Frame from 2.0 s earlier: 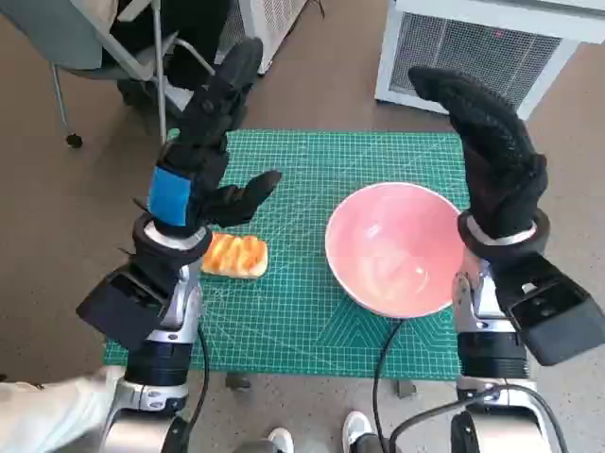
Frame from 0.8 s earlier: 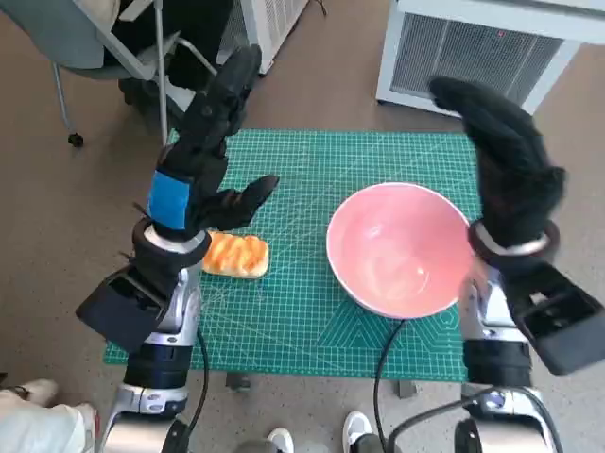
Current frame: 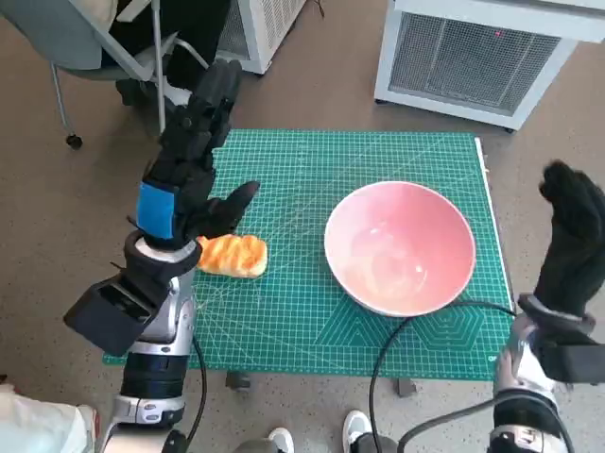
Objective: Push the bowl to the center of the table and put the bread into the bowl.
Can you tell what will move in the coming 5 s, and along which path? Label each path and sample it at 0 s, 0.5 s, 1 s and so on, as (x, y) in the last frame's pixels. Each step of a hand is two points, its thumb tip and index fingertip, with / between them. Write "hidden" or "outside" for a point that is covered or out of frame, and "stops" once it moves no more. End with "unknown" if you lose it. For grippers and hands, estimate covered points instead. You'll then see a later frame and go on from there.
pink bowl: (400, 249) (400, 249) (400, 249) (389, 240) (368, 224) (351, 218) stops
hand on the left: (256, 185)/(233, 64) (251, 181)/(228, 63) (249, 183)/(225, 65) (242, 181)/(217, 66) (234, 186)/(208, 69) (233, 187)/(201, 71) (223, 197)/(194, 87) (216, 223)/(214, 130) (217, 258)/(239, 185) (217, 269)/(257, 213) (224, 273)/(259, 229)
hand on the right: (603, 203)/(554, 165) (583, 246)/(529, 199) (544, 227)/(501, 203) (525, 196)/(484, 175) (505, 165)/(462, 147) (475, 141)/(436, 131) (473, 129)/(435, 119) (527, 97)/(438, 46) (553, 141)/(417, 56) (562, 165)/(423, 70) (567, 168)/(429, 73)

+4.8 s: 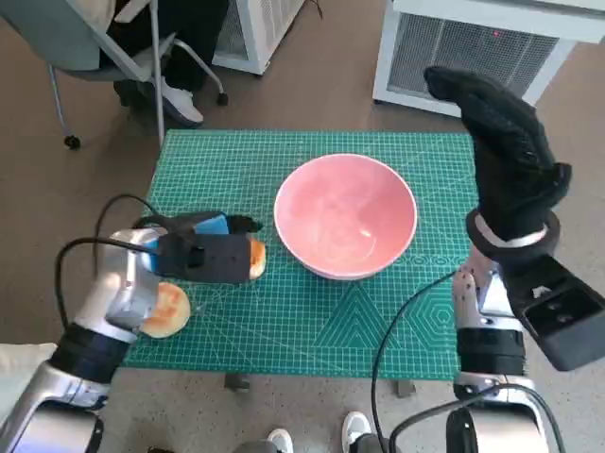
oblong striped bread: (231, 256) hidden hidden (245, 175) (328, 167) (351, 196) (351, 206) (346, 223) (343, 235) stops
hand on the left: (222, 273)/(261, 226) (227, 273)/(256, 232) (226, 241)/(256, 196) (239, 201)/(275, 148) (318, 192)/(362, 140) (337, 220)/(386, 174) (332, 226)/(387, 170) (264, 235)/(316, 154) (193, 262)/(238, 167) (139, 315)/(176, 225) (157, 330)/(193, 253)
hand on the right: (567, 168)/(428, 73) (568, 169)/(430, 73) (567, 168)/(429, 74) (567, 167)/(428, 75) (570, 170)/(428, 76) (576, 177)/(433, 80) (580, 181)/(435, 83) (584, 184)/(438, 84) (581, 186)/(436, 85) (567, 182)/(425, 88) (559, 174)/(417, 83)

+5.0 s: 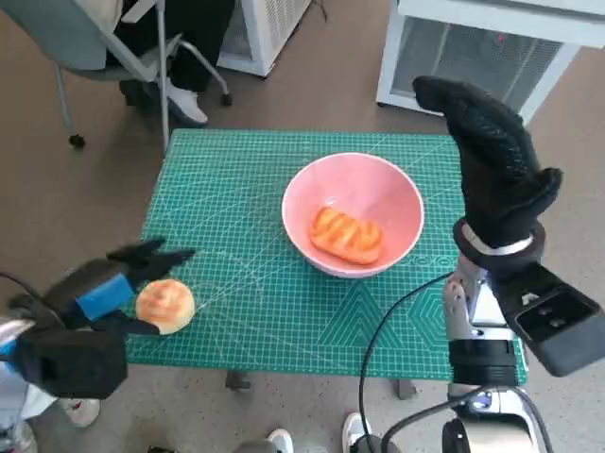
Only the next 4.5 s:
round bread bun: (163, 308) (163, 308) (163, 287) (177, 255) (241, 193) (277, 210) (313, 227) (319, 233) stops
hand on the left: (157, 330)/(193, 253) (166, 334)/(199, 277) (167, 314)/(195, 264) (180, 281)/(206, 238) (240, 220)/(272, 173) (284, 229)/(324, 180) (328, 239)/(375, 186) (359, 220)/(403, 143) (341, 160)/(350, 42) (285, 169)/(284, 35)
hand on the right: (559, 174)/(417, 83) (558, 171)/(415, 83) (565, 171)/(419, 82) (569, 171)/(422, 82) (563, 169)/(420, 84) (563, 168)/(419, 81) (563, 166)/(418, 79) (566, 166)/(423, 79) (575, 160)/(430, 70) (569, 143)/(425, 55)

